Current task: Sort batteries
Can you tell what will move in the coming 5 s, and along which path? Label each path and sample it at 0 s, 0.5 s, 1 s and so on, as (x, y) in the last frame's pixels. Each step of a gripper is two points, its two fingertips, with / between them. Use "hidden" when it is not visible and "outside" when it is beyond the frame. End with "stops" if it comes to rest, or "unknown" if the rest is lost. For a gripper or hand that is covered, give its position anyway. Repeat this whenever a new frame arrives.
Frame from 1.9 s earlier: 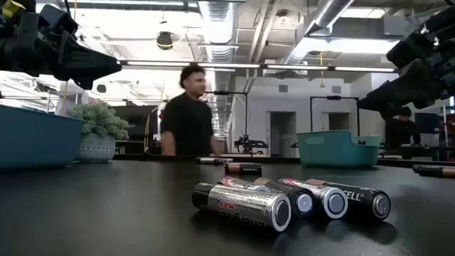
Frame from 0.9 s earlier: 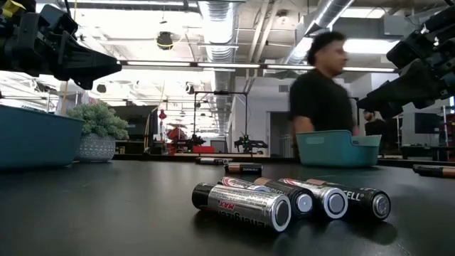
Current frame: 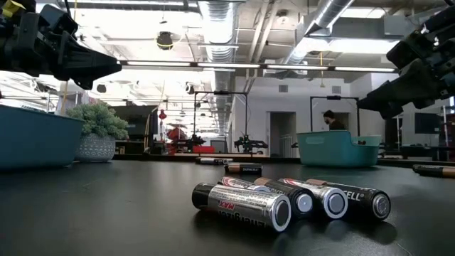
robot's left gripper: (117, 72)/(112, 68) (117, 72)/(112, 68) (117, 72)/(112, 68) (117, 72)/(113, 68) (118, 66)/(114, 58) (121, 43)/(119, 33) (117, 2)/(117, 1) (122, 25)/(122, 25) (119, 64)/(109, 66) (98, 87)/(85, 87) (80, 100)/(65, 98)

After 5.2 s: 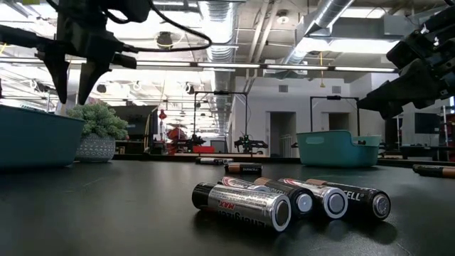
blue plastic basket: (27, 138) (27, 138) (27, 138) (25, 137) (24, 136) (32, 135) (55, 136) (78, 137) (89, 138) (80, 139) (70, 139)
robot's left gripper: (77, 103)/(61, 102) (83, 105)/(67, 104) (69, 106)/(51, 102) (49, 136)/(32, 133) (46, 141)/(45, 141) (82, 144)/(82, 144) (81, 144)/(81, 144) (76, 135)/(76, 135) (38, 129)/(38, 129) (24, 133)/(28, 134) (24, 132)/(37, 136)

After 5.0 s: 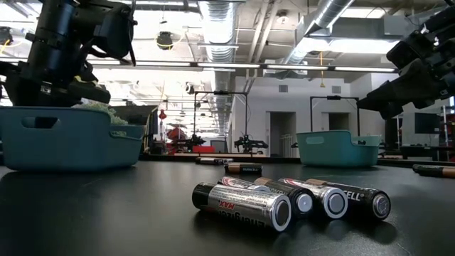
robot's left gripper: (24, 132)/(37, 136) (28, 126)/(41, 131) (67, 87)/(78, 86) (108, 56)/(112, 51) (107, 59)/(111, 54) (109, 58)/(109, 54) (120, 46)/(119, 43) (99, 37)/(97, 31) (97, 36)/(95, 29) (99, 38)/(99, 31) (99, 38)/(99, 31)
robot's right gripper: (370, 99)/(360, 107) (370, 99)/(360, 107) (370, 100)/(360, 107) (370, 99)/(360, 107) (364, 89)/(355, 98) (338, 15)/(336, 25) (294, 24)/(299, 33) (304, 73)/(312, 75) (313, 110)/(313, 110) (317, 137)/(310, 137) (321, 146)/(320, 146)

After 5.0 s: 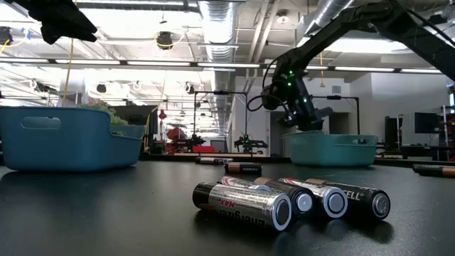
teal plastic basket: (331, 149) (330, 147) (327, 144) (320, 144) (323, 146) (326, 147) (326, 147) (326, 148) (324, 148) (333, 144) (339, 145)
robot's right gripper: (321, 146)/(320, 146) (330, 141)/(330, 141) (352, 137)/(352, 137) (341, 139)/(342, 139) (348, 141)/(348, 141) (349, 148)/(350, 149) (349, 148)/(350, 148) (349, 149)/(352, 149) (348, 149)/(351, 150) (356, 141)/(358, 141) (367, 141)/(368, 141)

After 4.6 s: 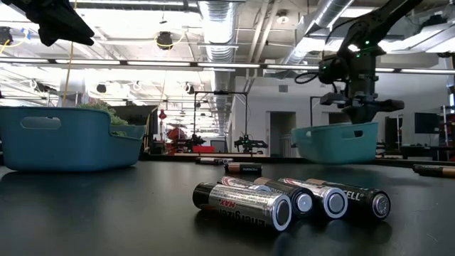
teal plastic basket: (336, 144) (340, 145) (344, 146) (348, 147) stops
robot's left gripper: (96, 41)/(96, 34) (96, 41)/(96, 34) (96, 41)/(96, 34) (96, 41)/(96, 34) (96, 41)/(96, 34) (96, 41)/(96, 34) (96, 42)/(97, 35) (96, 43)/(97, 34) (91, 68)/(100, 61) (59, 98)/(72, 95) (53, 108)/(67, 108)
robot's right gripper: (359, 138)/(361, 138) (366, 142)/(368, 142) (370, 143)/(372, 143) (370, 143)/(374, 143) (371, 143)/(376, 143) (368, 139)/(373, 139) (374, 106)/(380, 107) (404, 79)/(410, 81) (407, 75)/(412, 77) (409, 74)/(413, 76) (412, 75)/(416, 76)

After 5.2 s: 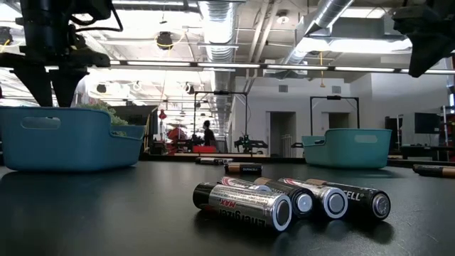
blue plastic basket: (70, 139) (70, 139) (70, 139) (84, 135) (144, 111) (211, 100) (267, 114) (274, 125) (282, 137) (277, 141) (278, 144)
robot's left gripper: (51, 111)/(65, 112) (48, 114)/(62, 114) (47, 123)/(62, 123) (52, 135)/(54, 135) (105, 116)/(105, 116) (189, 104)/(189, 104) (241, 122)/(241, 122) (251, 135)/(251, 135) (249, 135)/(249, 135) (243, 137)/(243, 137) (244, 139)/(244, 139)

